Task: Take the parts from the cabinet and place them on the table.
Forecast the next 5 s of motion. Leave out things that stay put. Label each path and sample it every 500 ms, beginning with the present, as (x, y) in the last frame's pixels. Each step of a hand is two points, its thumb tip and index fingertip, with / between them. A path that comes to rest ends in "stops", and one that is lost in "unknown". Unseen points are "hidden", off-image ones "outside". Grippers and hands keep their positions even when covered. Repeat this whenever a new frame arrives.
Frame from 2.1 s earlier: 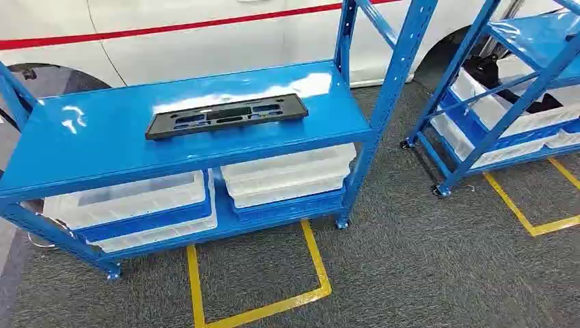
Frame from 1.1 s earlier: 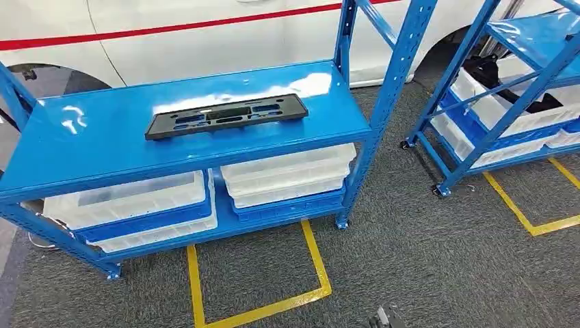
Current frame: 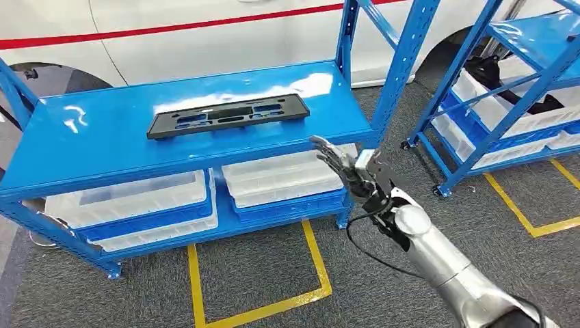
black license plate holder: (228, 115) (230, 114) (231, 114) (231, 114) (236, 114) (239, 115) (247, 118) (263, 121) (270, 125) (274, 136) (278, 147)
right robot hand: (333, 169)/(316, 152) (315, 159)/(288, 112) (293, 167)/(267, 102) (285, 180)/(256, 115) (284, 192)/(255, 129) (279, 207)/(251, 144) (274, 220)/(246, 158) (273, 223)/(246, 161) (271, 220)/(245, 157) (271, 218)/(247, 155) (270, 216)/(249, 154)

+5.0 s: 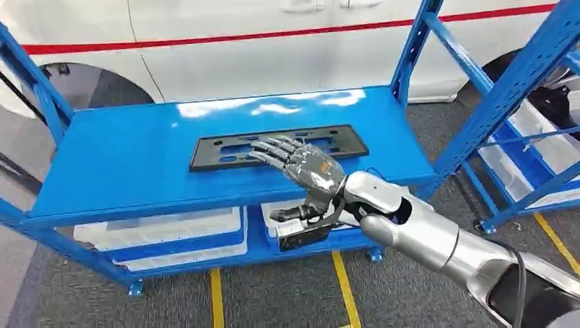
black license plate holder: (278, 147) (288, 160) (279, 167) (281, 167) (281, 167) (281, 167) (282, 165) (281, 168) (274, 166) (265, 161) (246, 134)
right robot hand: (270, 216)/(249, 154) (273, 213)/(253, 154) (270, 213)/(245, 163) (254, 216)/(225, 175) (246, 207)/(214, 165) (260, 193)/(241, 158) (277, 182)/(268, 149) (282, 181)/(275, 160) (281, 179)/(272, 156) (279, 174)/(267, 147) (276, 150)/(257, 107)

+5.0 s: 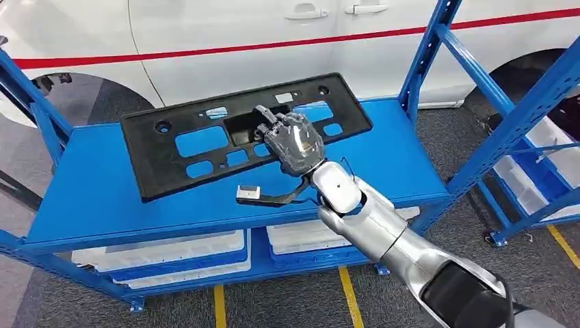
black license plate holder: (246, 134) (256, 130) (271, 124) (280, 121) (284, 120) (288, 117) stops
right robot hand: (276, 150)/(257, 107) (285, 145)/(266, 101) (300, 140)/(281, 94) (309, 136)/(291, 92) (313, 135)/(295, 91) (317, 132)/(300, 89) stops

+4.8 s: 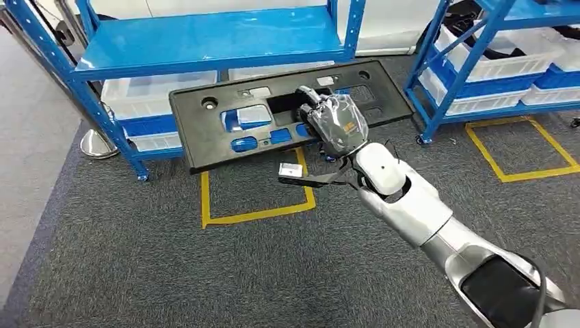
black license plate holder: (290, 114) (288, 114) (291, 112) (288, 117) (285, 121) (321, 129) (391, 144) (402, 151) (407, 145) (402, 133) (388, 129)
right robot hand: (316, 130)/(300, 87) (315, 130)/(299, 87) (317, 128)/(300, 87) (314, 132)/(297, 91) (312, 137)/(294, 95) (349, 145)/(330, 104) (413, 163)/(396, 121) (425, 171)/(408, 128) (429, 165)/(411, 121) (422, 153)/(403, 110) (408, 149)/(389, 106)

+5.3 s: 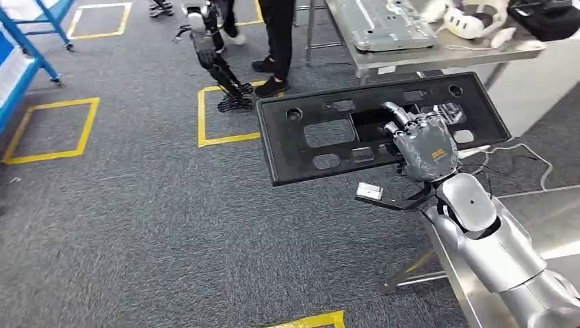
black license plate holder: (382, 127) (380, 128) (388, 127) (387, 130) (384, 132) (385, 136) (388, 141) (392, 146) (392, 141) (371, 125) (344, 130)
right robot hand: (402, 147)/(383, 104) (403, 148)/(384, 105) (409, 148)/(392, 106) (407, 151)/(389, 110) (403, 153)/(385, 112) (402, 156)/(384, 116) (403, 160)/(386, 123) (405, 164)/(388, 129) (401, 158)/(387, 125) (379, 142)/(366, 111) (352, 146)/(340, 117)

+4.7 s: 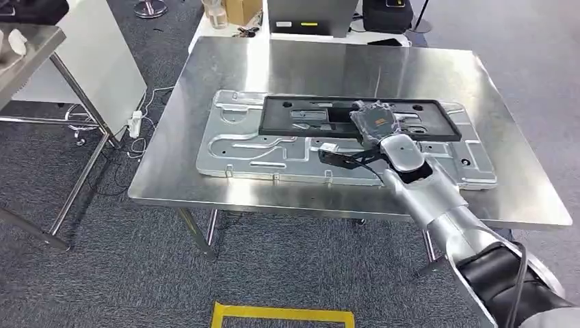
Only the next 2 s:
black license plate holder: (358, 118) (335, 139) (339, 141) (342, 144) (344, 146)
right robot hand: (365, 134)/(353, 103) (343, 153)/(332, 126) (330, 156)/(326, 126) (317, 159)/(321, 125) (309, 161)/(317, 125)

